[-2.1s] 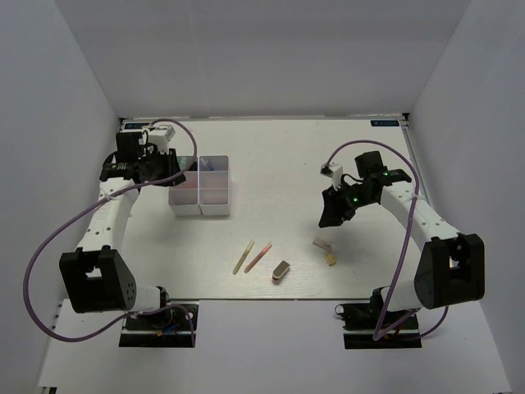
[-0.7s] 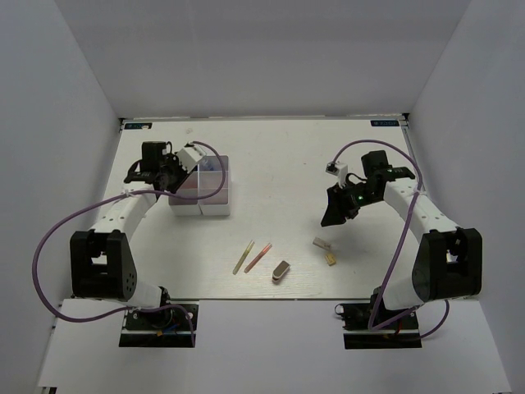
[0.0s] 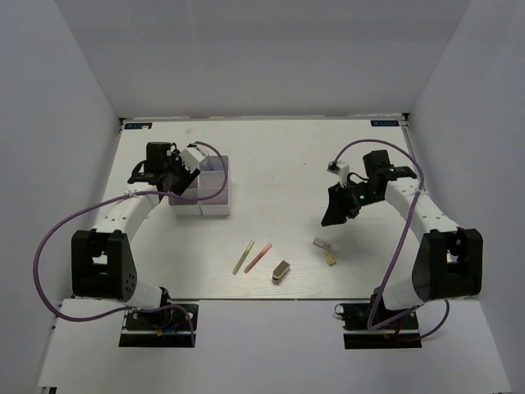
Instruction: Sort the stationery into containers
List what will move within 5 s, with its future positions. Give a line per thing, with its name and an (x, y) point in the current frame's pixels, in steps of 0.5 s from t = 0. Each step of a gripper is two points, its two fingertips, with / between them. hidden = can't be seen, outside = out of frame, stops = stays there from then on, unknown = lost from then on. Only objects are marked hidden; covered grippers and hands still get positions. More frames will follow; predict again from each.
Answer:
small brown stapler: (281, 272) (281, 272) (281, 271) (280, 271) (279, 271) (277, 271) (267, 254) (254, 230) hidden hidden hidden
robot's left gripper: (175, 173)/(185, 184) (190, 184)/(212, 192) (180, 234)/(204, 237) (175, 233)/(199, 235) (175, 232)/(199, 235) (175, 232)/(199, 235) (175, 232)/(199, 235) (170, 231)/(195, 233) (165, 231)/(191, 232) stops
robot's right gripper: (322, 223)/(328, 219) (318, 244)/(313, 225) (296, 262)/(287, 249) (289, 268)/(277, 253) (297, 274)/(288, 258) (289, 278)/(283, 261) (283, 268)/(281, 261) (238, 193)/(238, 185) (224, 190)/(223, 182) (218, 179)/(218, 171) (220, 181)/(220, 173)

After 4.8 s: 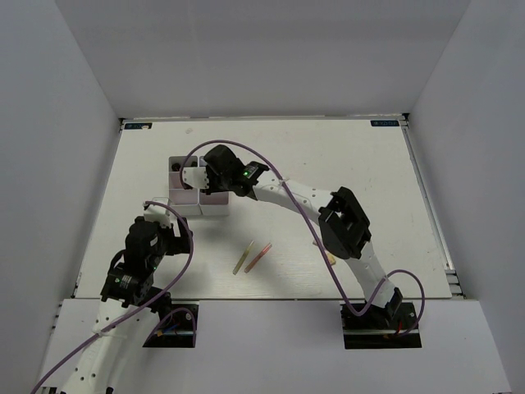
yellow pen: (244, 257) (244, 257) (244, 257) (244, 257) (244, 257) (242, 256) (236, 243) (203, 205) hidden hidden hidden
robot's left gripper: (164, 231)/(190, 232) (164, 231)/(190, 232) (200, 237)/(200, 237) (230, 249)/(243, 258) (239, 241)/(250, 249) (245, 244)/(252, 248) (245, 243)/(247, 244) (198, 186)/(200, 186) (177, 173)/(179, 173) (177, 173)/(179, 173) (177, 178)/(179, 178)
robot's right gripper: (220, 181)/(220, 173) (220, 184)/(220, 171) (247, 183)/(251, 170) (316, 240)/(320, 230) (316, 233)/(321, 223) (317, 232)/(323, 221) (314, 237)/(326, 216) (317, 231)/(319, 228) (317, 235)/(318, 231) stops

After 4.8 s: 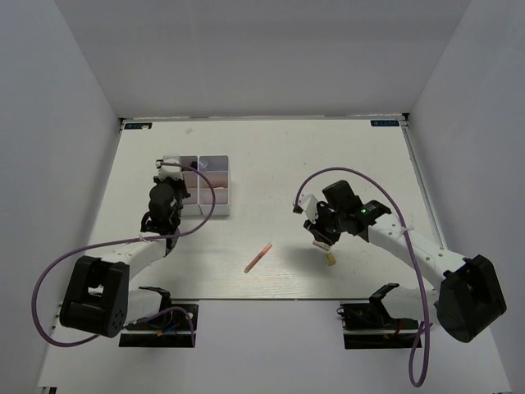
robot's left gripper: (177, 172)/(179, 172) (170, 183)/(187, 181) (206, 165)/(215, 166) (253, 248)/(264, 257) (255, 253)/(265, 264) (258, 247)/(265, 254) (261, 250)/(263, 252) (221, 205)/(223, 205) (185, 169)/(187, 169) (175, 176)/(177, 175) (171, 187)/(179, 184)
robot's right gripper: (316, 239)/(319, 233) (316, 239)/(319, 233) (318, 239)/(319, 239) (328, 231)/(328, 231) (332, 229)/(332, 229) (333, 226)/(333, 226) (334, 226)/(334, 226) (327, 232)/(337, 222) (326, 234)/(337, 224) stops

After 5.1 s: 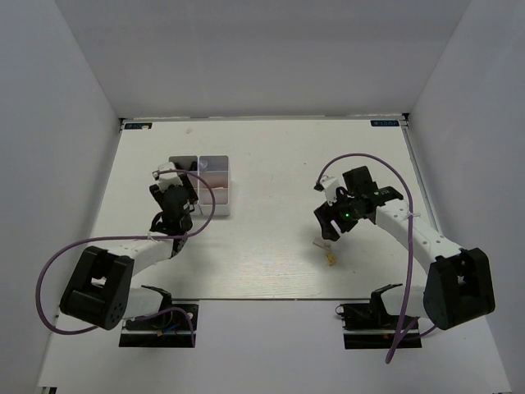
off-white eraser: (322, 244) (322, 244) (323, 243) (278, 208) (232, 203) (215, 202) stops
small yellow eraser: (330, 259) (330, 259) (330, 259) (330, 259) (330, 259) (330, 259) (330, 259) (330, 259) (330, 259) (330, 259) (308, 238)
robot's left gripper: (167, 189)/(184, 183) (177, 163)/(190, 160) (182, 236)/(207, 237) (171, 230)/(195, 230) (149, 228)/(175, 223) (148, 229)/(175, 223) (149, 229)/(175, 223) (162, 226)/(163, 226) (173, 233)/(199, 233) stops
robot's right gripper: (324, 236)/(338, 223) (324, 236)/(332, 228) (316, 247)/(325, 235) (291, 220)/(292, 218) (219, 207)/(219, 205) (212, 201)/(212, 198) (210, 203)/(208, 192) (215, 201)/(215, 197) (318, 248)/(320, 243) (326, 264)/(337, 253) (331, 257)/(331, 257)

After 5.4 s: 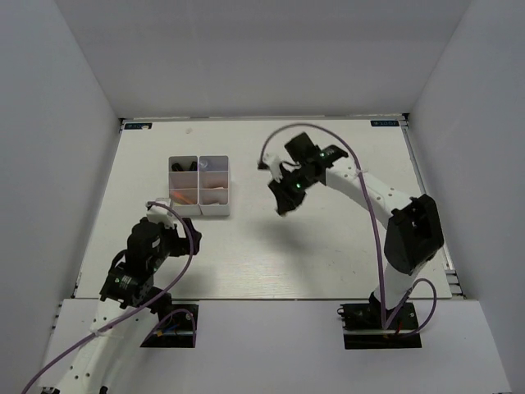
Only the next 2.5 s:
small yellow eraser: (284, 213) (241, 193) (215, 189) (212, 190) hidden hidden
robot's left gripper: (173, 232)/(199, 233) (166, 229)/(193, 229) (164, 229)/(191, 229) stops
robot's right gripper: (279, 213)/(281, 211) (228, 202)/(227, 198) (214, 192)/(214, 189) (212, 202)/(212, 191) (224, 186)/(230, 161) unknown

